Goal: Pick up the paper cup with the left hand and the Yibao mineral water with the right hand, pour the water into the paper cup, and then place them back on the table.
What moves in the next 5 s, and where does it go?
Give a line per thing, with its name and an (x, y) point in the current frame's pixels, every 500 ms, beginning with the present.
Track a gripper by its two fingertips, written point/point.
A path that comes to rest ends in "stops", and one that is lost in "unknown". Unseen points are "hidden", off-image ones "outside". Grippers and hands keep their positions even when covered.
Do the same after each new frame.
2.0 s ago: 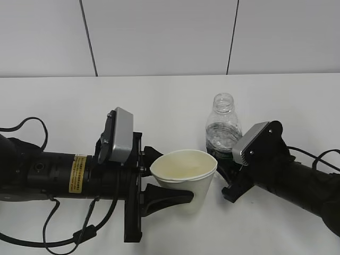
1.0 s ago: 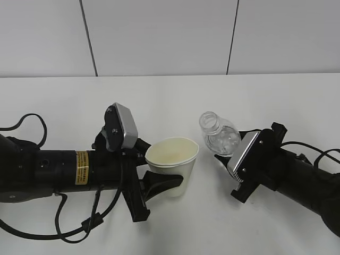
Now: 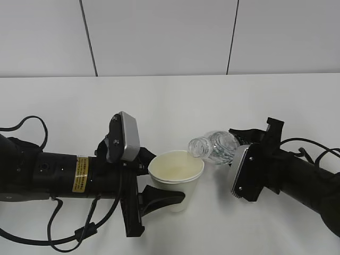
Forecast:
clear water bottle with green label: (223, 147) (222, 146) (221, 140) (221, 129) (220, 127) (218, 123) (218, 125) (217, 122) stops
robot's right gripper: (226, 152)/(233, 132) (226, 149)/(232, 130) (225, 144)/(230, 125) (226, 128)/(232, 109) (226, 124)/(230, 105) (226, 120)/(229, 101) (226, 120)/(228, 101) (226, 116)/(227, 98) (225, 114)/(226, 96) stops

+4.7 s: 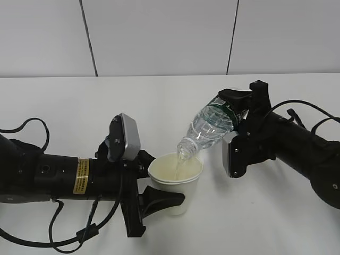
white paper cup: (176, 183) (176, 183) (176, 183) (176, 183) (175, 183) (175, 183) (175, 183) (175, 183) (175, 182) (174, 178) (168, 171)
clear water bottle with green label: (215, 121) (214, 121) (214, 122) (214, 122) (214, 122) (214, 122) (214, 122) (214, 122) (215, 120) (218, 115) (221, 112)
robot's left gripper: (176, 177)/(181, 198) (176, 177)/(181, 198) (176, 177)/(181, 198) (175, 177)/(181, 198) (175, 177)/(181, 199) (175, 177)/(181, 199) (175, 177)/(181, 199) (175, 177)/(181, 199) (175, 177)/(181, 199) (175, 174)/(181, 194) (173, 170)/(179, 190)
robot's right gripper: (225, 112)/(226, 94) (225, 111)/(225, 94) (225, 111)/(225, 94) (226, 111)/(225, 94) (226, 111)/(225, 94) (226, 111)/(225, 94) (226, 111)/(225, 94) (226, 111)/(225, 94) (226, 111)/(225, 94) (222, 112)/(228, 93) (213, 122)/(227, 106)

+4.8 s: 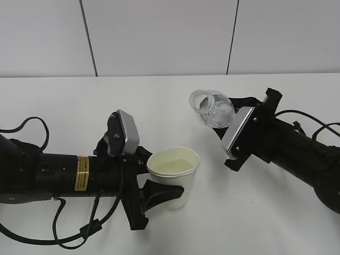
white paper cup: (173, 176) (158, 159) (144, 143) (137, 138) (137, 143) stops
clear water bottle with green label: (219, 112) (224, 111) (226, 111) (218, 119) (215, 130) stops
robot's left gripper: (173, 171)/(180, 191) (163, 161)/(170, 179) (141, 133)/(151, 148) (137, 136)/(148, 149) (137, 139)/(148, 153) (134, 137)/(148, 153) (135, 140)/(149, 155) (123, 146)/(138, 163) (103, 136)/(120, 152) (63, 143)/(83, 158) (5, 154)/(31, 167)
robot's right gripper: (214, 121)/(226, 102) (212, 124)/(228, 113) (210, 135)/(225, 126) (203, 138)/(217, 129) (203, 151)/(216, 140) (201, 152)/(219, 136) (204, 160)/(224, 144) (213, 168)/(234, 151) (222, 170)/(245, 155) (225, 173)/(248, 160) (223, 170)/(246, 158)

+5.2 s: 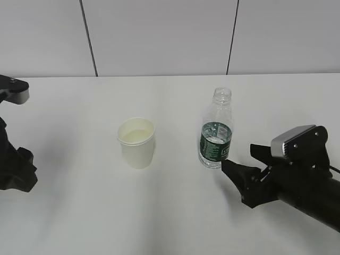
robot's left gripper: (5, 166)/(31, 179) outside outside outside stops
robot's right gripper: (226, 162)/(249, 150) (229, 141)/(254, 128) (233, 133)/(259, 119) (242, 122)/(269, 108) (253, 108)/(282, 90) (311, 96)/outside outside outside outside outside outside

